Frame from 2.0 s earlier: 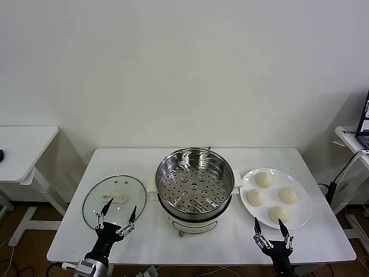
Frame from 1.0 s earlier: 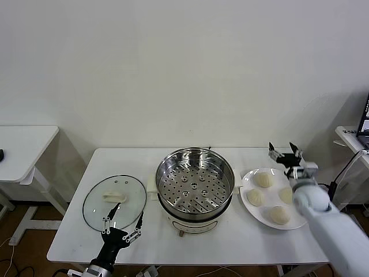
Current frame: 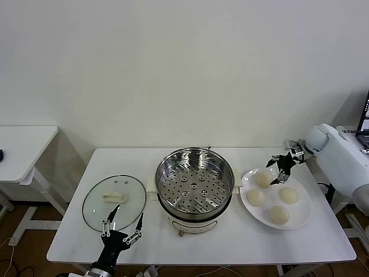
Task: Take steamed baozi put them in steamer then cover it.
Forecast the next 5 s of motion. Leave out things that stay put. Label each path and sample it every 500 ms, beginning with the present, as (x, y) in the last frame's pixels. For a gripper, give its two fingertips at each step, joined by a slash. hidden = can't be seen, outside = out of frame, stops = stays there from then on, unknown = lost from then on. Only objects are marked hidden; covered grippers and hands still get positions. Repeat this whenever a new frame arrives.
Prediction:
white baozi: (264, 179) (264, 179) (264, 179) (262, 172) (247, 149) (212, 151) (199, 166) (194, 170) stops
robot's left gripper: (118, 204)/(142, 213) (116, 206)/(141, 214) (117, 206)/(141, 213) (117, 203)/(142, 210) (118, 201)/(143, 208) (117, 200)/(142, 208) (113, 199)/(138, 206) (110, 198)/(136, 204) (113, 197)/(138, 204) (114, 197)/(139, 205) (116, 199)/(140, 207)
robot's right gripper: (271, 168)/(276, 185) (270, 170)/(275, 187) (268, 172)/(273, 187) (269, 164)/(274, 178) (242, 133)/(253, 146) (204, 150)/(220, 156) (193, 163)/(209, 167) (188, 163)/(208, 167) (215, 143)/(234, 156) (253, 158)/(262, 177) (258, 178)/(264, 196)

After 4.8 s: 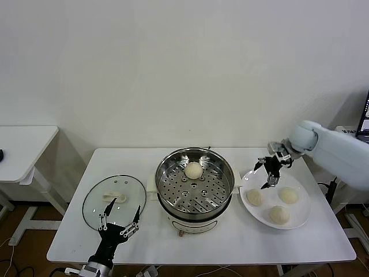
white baozi: (255, 197) (255, 197) (255, 196) (254, 184) (236, 165) (203, 166) (189, 177) (174, 187) stops
robot's right gripper: (258, 171)/(265, 190) (259, 184)/(264, 202) (257, 187)/(262, 205) (260, 178)/(265, 193) (236, 147)/(244, 163) (195, 161)/(202, 178) (179, 172)/(186, 189) (176, 174)/(183, 193) (214, 151)/(225, 171) (267, 166)/(278, 186) (280, 195)/(290, 214)

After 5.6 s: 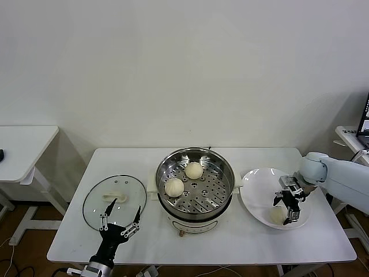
white baozi: (279, 215) (277, 205) (245, 170) (211, 179) (200, 199) stops
robot's right gripper: (277, 204)/(286, 223) (277, 200)/(285, 216) (242, 158)/(255, 171) (203, 177)/(221, 182) (194, 200)/(212, 198) (191, 202)/(213, 198) (210, 163)/(233, 170) (267, 153)/(280, 170) (290, 173)/(299, 191) (289, 184)/(296, 202) (288, 187)/(293, 202)

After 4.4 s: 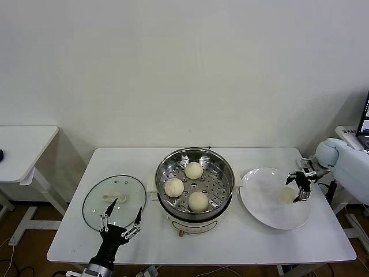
white baozi: (288, 196) (290, 191) (283, 175) (253, 155) (222, 164) (214, 176) (215, 181) stops
robot's left gripper: (115, 198)/(140, 206) (117, 199)/(142, 207) (118, 196)/(143, 204) (120, 194)/(144, 203) (118, 191)/(143, 200) (117, 191)/(142, 199) (116, 191)/(142, 200) (115, 191)/(141, 199) (115, 189)/(140, 197) (113, 185)/(138, 195) (106, 179)/(128, 190)
robot's right gripper: (290, 183)/(297, 201) (288, 187)/(293, 202) (288, 173)/(294, 187) (254, 144)/(262, 158) (220, 158)/(228, 172) (215, 170)/(222, 184) (215, 174)/(222, 187) (213, 174)/(223, 191) (196, 161)/(204, 181) (193, 98)/(181, 119) (260, 104)/(236, 110)

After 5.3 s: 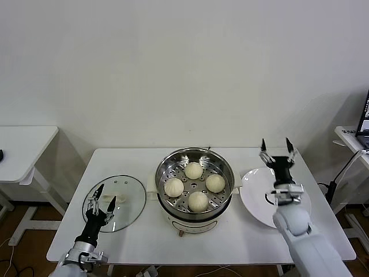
glass lid with white handle: (114, 203) (114, 203) (114, 203) (114, 203) (114, 203) (114, 203) (107, 199) (102, 184) (122, 177) (159, 177) (189, 177)
robot's left gripper: (103, 181)/(118, 194) (108, 190)/(113, 202) (111, 189)/(113, 200) (113, 182)/(115, 194) (115, 180)/(117, 191) (116, 181)/(117, 188) (114, 184)/(114, 185) (95, 168)/(96, 170) (112, 147)/(114, 149) (161, 146)/(162, 148) (187, 150)/(187, 152)
robot's right gripper: (287, 134)/(263, 135) (303, 164)/(279, 162) (309, 174)/(284, 171) (309, 178)/(285, 175) (312, 179)/(287, 176) (312, 179)/(288, 177) (312, 179)/(288, 176) (311, 176)/(287, 174) (310, 172)/(286, 170) (308, 172)/(284, 170) (306, 173)/(282, 171)

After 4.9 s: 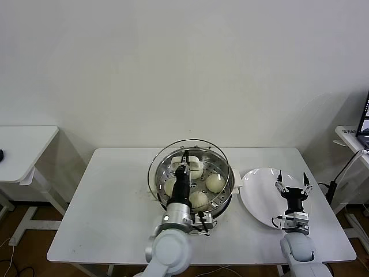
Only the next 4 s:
robot's left gripper: (183, 150)/(184, 152) (194, 152)/(195, 155) (196, 155)/(196, 157) (195, 157)/(195, 159) (195, 156)/(195, 164) (196, 151)/(199, 169) (167, 144)/(176, 162) (119, 137)/(141, 150) (106, 147)/(130, 154)
robot's right gripper: (306, 173)/(282, 171) (307, 174)/(283, 171) (306, 174)/(283, 171) (306, 174)/(283, 171) (307, 173)/(284, 171) (307, 171)/(284, 169) (306, 172)/(283, 169) (292, 176)/(270, 175) (286, 182)/(265, 181)

